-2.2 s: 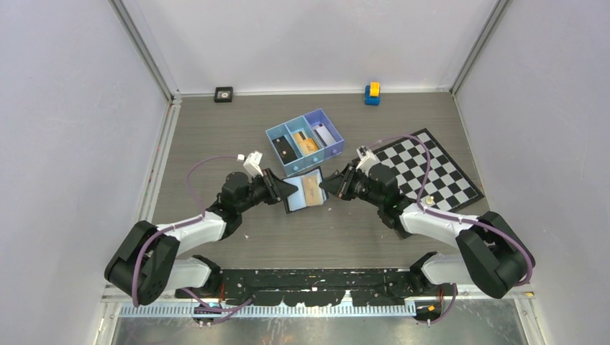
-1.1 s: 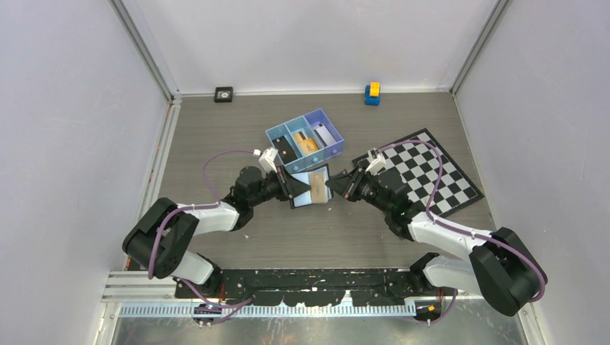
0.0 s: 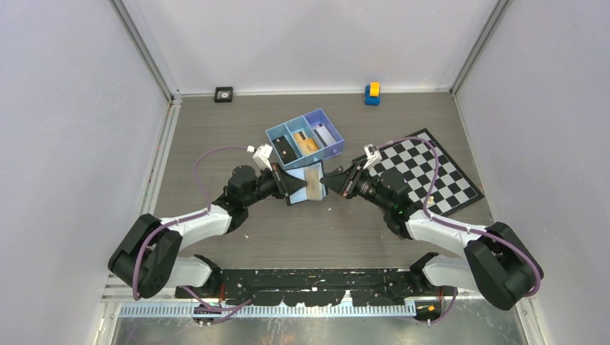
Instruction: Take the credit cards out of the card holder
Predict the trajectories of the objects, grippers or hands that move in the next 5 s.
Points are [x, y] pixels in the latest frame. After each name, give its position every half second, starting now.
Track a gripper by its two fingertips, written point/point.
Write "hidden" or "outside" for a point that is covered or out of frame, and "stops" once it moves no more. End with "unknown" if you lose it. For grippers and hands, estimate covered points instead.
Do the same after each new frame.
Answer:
black card holder with blue sleeves: [306, 183] [305, 183] [305, 183] [305, 184] [309, 186] [309, 186] [314, 187] stops
orange credit card with black stripe: [313, 183] [312, 183] [312, 183] [313, 184] [316, 185] [320, 186] [326, 186] [326, 187] [329, 188] [323, 188] [319, 187]
robot's left gripper: [305, 182]/[306, 182] [305, 181]/[305, 181] [304, 182]/[305, 182] [302, 183]/[303, 183] [307, 184]/[307, 184] [307, 185]/[307, 185] [304, 183]/[311, 183] [311, 188]/[320, 188] [307, 181]/[320, 183] [305, 187]/[320, 187] [307, 184]/[311, 184]
robot's right gripper: [321, 180]/[322, 180] [319, 179]/[320, 180] [320, 179]/[320, 179] [315, 180]/[320, 180] [310, 188]/[318, 189] [312, 190]/[315, 190] [318, 191]/[320, 192] [320, 192]/[324, 192] stops

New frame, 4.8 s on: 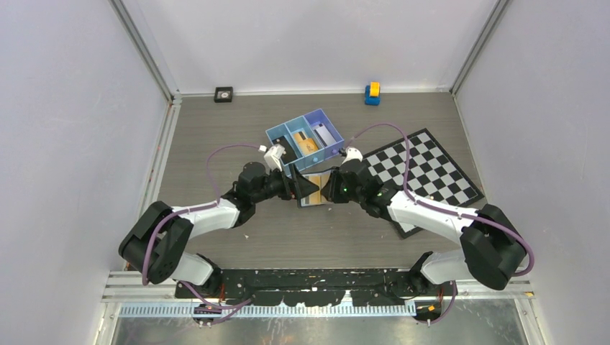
robot's left gripper: [306, 187]/[318, 187] [306, 182]/[309, 182] [307, 181]/[308, 181] [308, 182]/[309, 182] [307, 181]/[309, 182] [307, 184]/[307, 184] [304, 184]/[304, 184] [300, 184]/[301, 184] [300, 188]/[301, 188] [303, 189]/[304, 189] [303, 181]/[303, 181]
robot's right gripper: [322, 192]/[326, 192] [324, 190]/[327, 190] [323, 189]/[326, 190] [324, 190]/[326, 190] [320, 189]/[323, 189] [323, 188]/[328, 188] [326, 181]/[344, 185] [337, 174]/[349, 176] [325, 188]/[328, 188] [319, 179]/[324, 181] [315, 180]/[321, 182]

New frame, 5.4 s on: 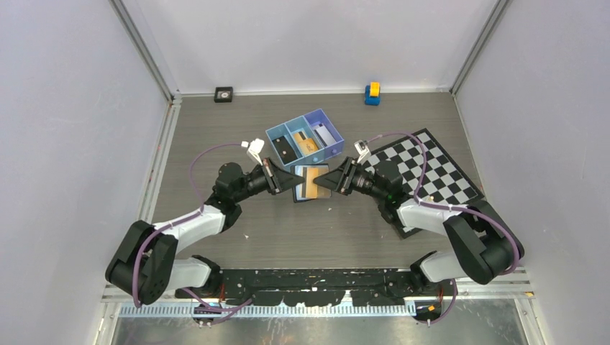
black card holder with blue sleeves: [312, 182] [315, 181] [315, 186] [290, 177] [275, 175] [268, 176] [264, 174] [261, 174] [261, 175] [265, 177] [277, 180]
orange credit card with black stripe: [315, 182] [320, 181] [322, 186] [319, 177] [327, 163] [324, 149] [314, 144] [307, 142] stops
robot's left gripper: [304, 179]/[304, 179] [304, 178]/[304, 178] [300, 181]/[300, 181] [280, 174]/[281, 174] [268, 176]/[269, 176] [259, 173]/[259, 173] [255, 175]/[256, 174] [254, 175]/[255, 175] [254, 176]/[255, 176] [257, 176]/[258, 176] [269, 179]/[270, 179]
robot's right gripper: [314, 180]/[317, 182] [315, 180]/[315, 180] [315, 183]/[315, 183] [325, 181]/[325, 181] [334, 157]/[334, 157] [324, 154]/[324, 154] [312, 137]/[312, 137] [305, 136]/[305, 136] [302, 142]/[304, 141] [309, 140]/[319, 138] [322, 172]/[343, 171]

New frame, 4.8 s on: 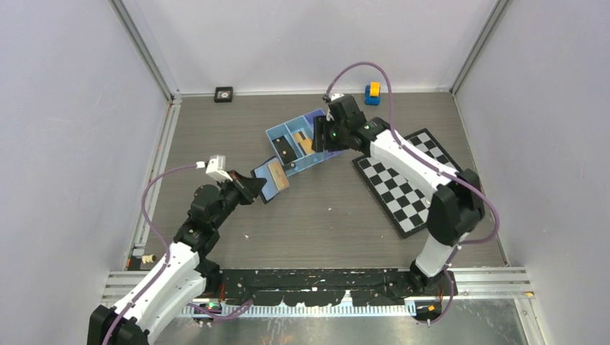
black card holder with blue sleeves: [270, 179] [287, 180] [295, 176] [296, 175] [297, 176] [298, 177] [299, 177] [302, 179] [305, 180] [304, 178] [302, 172]
robot's left gripper: [263, 179]/[264, 178] [279, 178]/[280, 178] [285, 175]/[285, 176] [285, 175]/[285, 175] [286, 175]/[286, 176] [282, 177]/[282, 177] [281, 174]/[281, 174] [279, 177]/[287, 175] [273, 169]/[280, 168] [301, 181]/[306, 181] [306, 178]/[307, 178]
robot's right gripper: [314, 148]/[330, 146] [325, 181]/[344, 181] [312, 176]/[325, 176] [312, 173]/[321, 175] [312, 172]/[315, 172] [315, 174]/[316, 174] [318, 173]/[318, 173] [321, 177]/[321, 177] [323, 178]/[323, 178] [321, 175]/[321, 175] [321, 172]/[321, 172]

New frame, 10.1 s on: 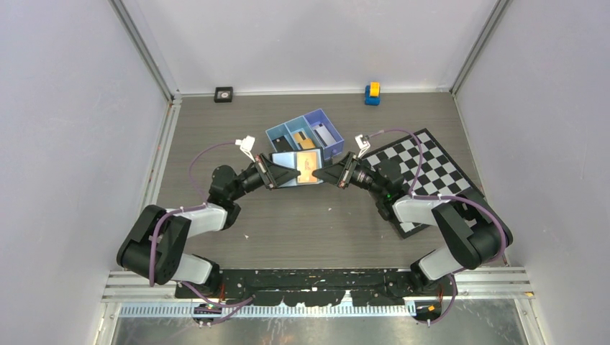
black card holder with blue sleeves: [297, 168] [296, 168] [298, 166] [306, 160] [313, 161] [319, 162] [328, 166] stops
robot's left gripper: [299, 171]/[299, 170] [297, 170]/[297, 170] [294, 168]/[294, 168] [290, 167]/[291, 167] [290, 179]/[293, 181] [297, 208]/[302, 210] [293, 211]/[299, 212] [295, 202]/[308, 202] [302, 189]/[316, 186] [317, 166]/[321, 165] [300, 164]/[304, 164]
robot's right gripper: [314, 172]/[314, 172] [314, 171]/[314, 171] [316, 170]/[317, 170] [321, 166]/[321, 166] [324, 168]/[324, 168] [334, 169]/[334, 169] [343, 173]/[344, 174] stops

